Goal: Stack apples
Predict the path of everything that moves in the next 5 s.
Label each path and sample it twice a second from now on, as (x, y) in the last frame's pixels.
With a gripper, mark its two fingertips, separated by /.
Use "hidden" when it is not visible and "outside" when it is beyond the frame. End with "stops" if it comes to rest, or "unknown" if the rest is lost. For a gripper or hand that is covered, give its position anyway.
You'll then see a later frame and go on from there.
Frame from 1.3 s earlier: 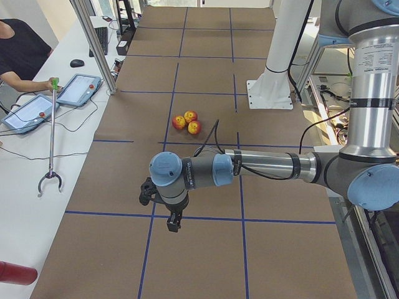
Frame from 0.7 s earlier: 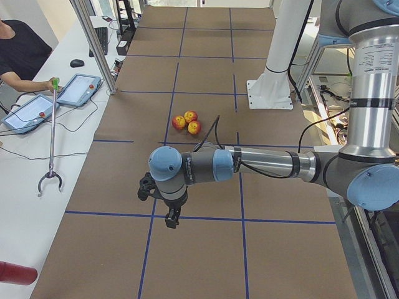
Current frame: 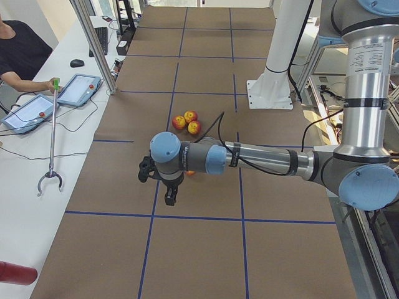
red-yellow apple: (190, 167) (190, 167) (190, 167) (190, 164) (190, 160) (189, 154) (187, 129) (187, 115) stops
robot's left gripper: (174, 210)/(180, 188) (177, 175)/(179, 157) (184, 171)/(186, 155) (188, 172)/(190, 157) (189, 174)/(191, 161) (188, 160)/(189, 149) (183, 126)/(183, 115) (190, 120)/(190, 109) (191, 120)/(190, 110) (189, 122)/(189, 111) (187, 122)/(187, 112)

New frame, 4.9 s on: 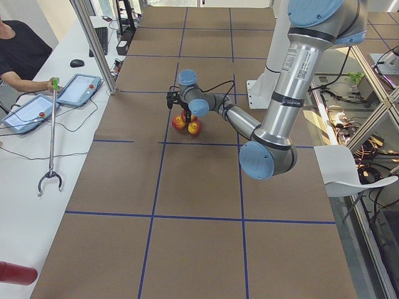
robot's left gripper: (187, 122)/(187, 112) (187, 122)/(187, 109) (179, 121)/(179, 107) (171, 150)/(175, 134) (166, 200)/(175, 181) (163, 231)/(172, 208) (177, 229)/(181, 204) (184, 228)/(187, 204) (183, 229)/(187, 205) (177, 226)/(182, 202) (177, 226)/(181, 202)

